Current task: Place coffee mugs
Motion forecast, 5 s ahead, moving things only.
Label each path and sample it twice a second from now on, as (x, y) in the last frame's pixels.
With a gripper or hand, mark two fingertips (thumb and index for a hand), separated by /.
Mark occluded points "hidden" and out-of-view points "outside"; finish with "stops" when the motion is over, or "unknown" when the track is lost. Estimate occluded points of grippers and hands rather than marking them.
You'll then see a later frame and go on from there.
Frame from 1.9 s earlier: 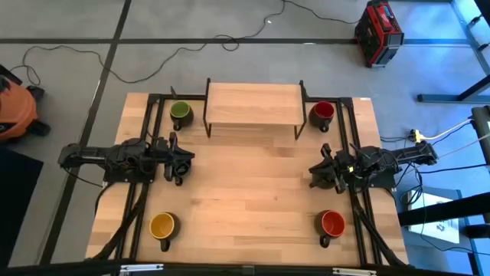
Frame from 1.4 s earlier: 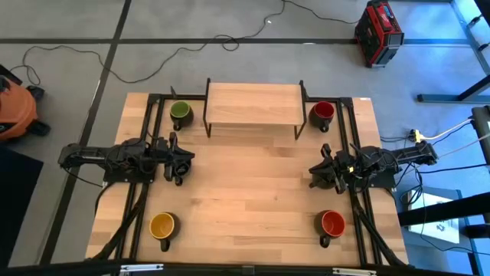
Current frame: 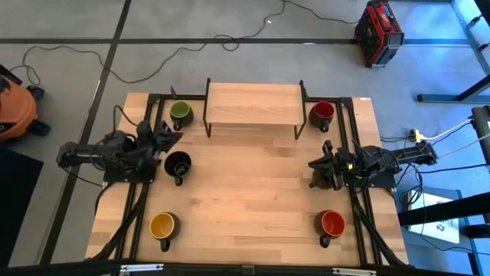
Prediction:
black mug: (178, 166) (178, 166) (178, 166) (178, 166) (178, 166) (178, 166) (178, 166) (177, 166) (175, 166) (190, 159) (212, 123)
robot's left gripper: (184, 135)/(184, 136) (197, 146)/(197, 147) (198, 146)/(199, 147) (193, 157)/(199, 161) (183, 169)/(190, 175) (172, 174)/(174, 183) (172, 172)/(170, 182) (172, 172)/(170, 180) (172, 176)/(172, 177) (189, 168)/(189, 169) (212, 133)/(212, 134)
robot's right gripper: (309, 165)/(308, 165) (308, 164)/(308, 163) (308, 162)/(308, 162) (308, 162)/(308, 161) (308, 162)/(308, 161) (308, 162)/(308, 161) (308, 162)/(308, 161) (308, 160)/(308, 159) (308, 160)/(308, 159) (308, 158)/(308, 157) (308, 155)/(308, 155)

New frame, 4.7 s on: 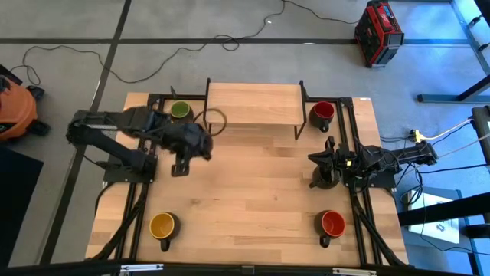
black mug: (199, 143) (221, 110) (225, 95) (224, 94) (224, 93) (223, 90) (223, 88) stops
hand on the left: outside outside (185, 274)/(171, 269) (187, 267)/(172, 265) (190, 260)/(173, 260) (189, 255)/(171, 258) (187, 260)/(177, 260) (196, 270)/(199, 262) (204, 270)/(208, 262) (197, 269)/(199, 260) outside
robot's left gripper: (198, 153)/(198, 154) (218, 119)/(218, 120) (218, 103)/(218, 104) (216, 100)/(215, 101) (219, 100)/(217, 103) (219, 96)/(217, 100) (217, 86)/(215, 92) (242, 83)/(243, 90) (242, 82)/(243, 88) (234, 83)/(236, 89) (236, 84)/(237, 91)

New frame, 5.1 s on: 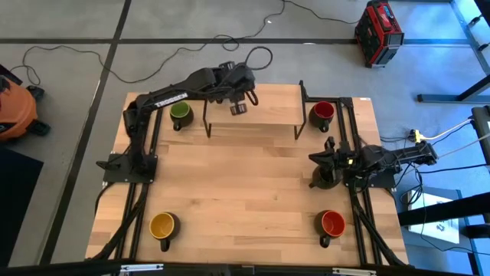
black mug: (325, 176) (325, 176) (325, 176) (325, 176) (325, 176) (325, 176) (324, 176) (314, 173) (295, 174) (284, 173) (283, 173)
robot's left gripper: (241, 86)/(243, 93) (263, 134)/(263, 140) (248, 152)/(247, 156) (224, 154)/(224, 156) (223, 155)/(223, 157) (224, 151)/(223, 153) stops
robot's right gripper: (309, 157)/(309, 156) (319, 148)/(318, 147) (307, 147)/(307, 147) (302, 161)/(302, 161) (313, 179)/(317, 176) (316, 179)/(327, 174) (312, 178)/(319, 175) (305, 179)/(305, 179) (288, 184)/(288, 184) (279, 181)/(279, 180) (278, 183)/(280, 179)

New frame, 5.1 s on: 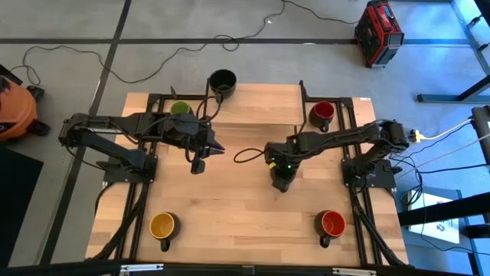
robot's left gripper: (224, 150)/(224, 152) (238, 140)/(238, 145) (267, 146)/(270, 156) (283, 150)/(286, 160) (282, 155)/(285, 164) (282, 159)/(283, 166) (282, 163)/(283, 166) (274, 154)/(275, 161) (240, 148)/(241, 156) (208, 154)/(209, 161) (202, 155)/(202, 162)
robot's right gripper: (278, 183)/(280, 178) (289, 174)/(291, 166) (305, 174)/(307, 165) (311, 160)/(314, 152) (312, 159)/(315, 152) (312, 159)/(315, 151) (312, 162)/(315, 153) (301, 168)/(306, 154) (281, 169)/(287, 158) (283, 170)/(290, 160) (282, 168)/(285, 162)

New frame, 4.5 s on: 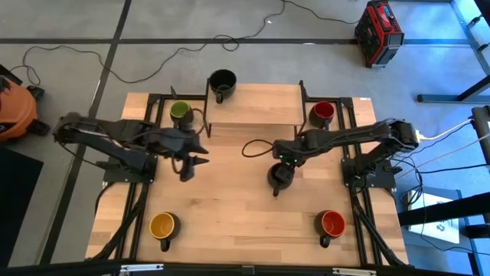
black mug: (279, 178) (279, 178) (275, 174) (263, 148) (256, 108) (255, 97) (255, 90) (256, 90) (255, 89) (253, 88) (252, 86)
hand on the right: outside outside outside outside outside outside (281, 262)/(291, 253) (280, 261)/(289, 251) (278, 258)/(287, 248) (275, 255)/(285, 245) (271, 252)/(282, 240)
robot's left gripper: (208, 154)/(209, 161) (202, 155)/(202, 162) (203, 154)/(203, 161) (201, 152)/(201, 159) (197, 141)/(197, 148) (196, 139)/(198, 146) stops
robot's right gripper: (283, 170)/(290, 160) (282, 168)/(285, 162) (281, 164)/(281, 164) (267, 130)/(267, 130) (264, 90)/(264, 90) (264, 76)/(264, 76) (262, 78)/(262, 77) (261, 78)/(262, 77) (258, 79)/(259, 77) (256, 79)/(257, 75) (252, 76)/(255, 72)

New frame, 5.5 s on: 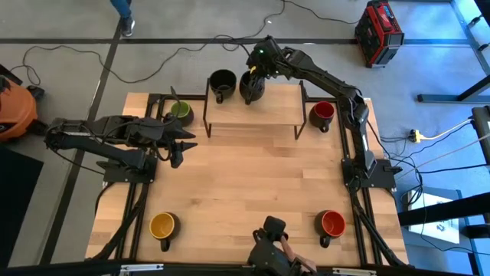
hand on the right: (269, 250)/(283, 237) outside outside (289, 260)/(301, 249) (289, 259)/(301, 248) outside outside outside outside outside outside
passerby's hand: outside outside (93, 59)/(101, 60) (77, 138)/(86, 136) (61, 201)/(70, 196) outside outside outside outside outside outside
robot's left gripper: (196, 137)/(198, 144) (196, 137)/(198, 144) (195, 138)/(197, 145) (196, 138)/(197, 145) (196, 138)/(197, 145) (200, 146)/(201, 153) (214, 161)/(214, 168) (221, 183)/(221, 190) (196, 174)/(198, 181) (204, 176)/(206, 184) (204, 177)/(206, 185)
robot's right gripper: (250, 76)/(254, 68) (260, 81)/(264, 73) (266, 91)/(268, 86) (265, 85)/(267, 81) (267, 85)/(269, 80) (259, 137)/(260, 131) (278, 182)/(279, 176) (306, 199)/(307, 193) (306, 208)/(307, 201) (328, 219)/(329, 210) (339, 221)/(346, 209)

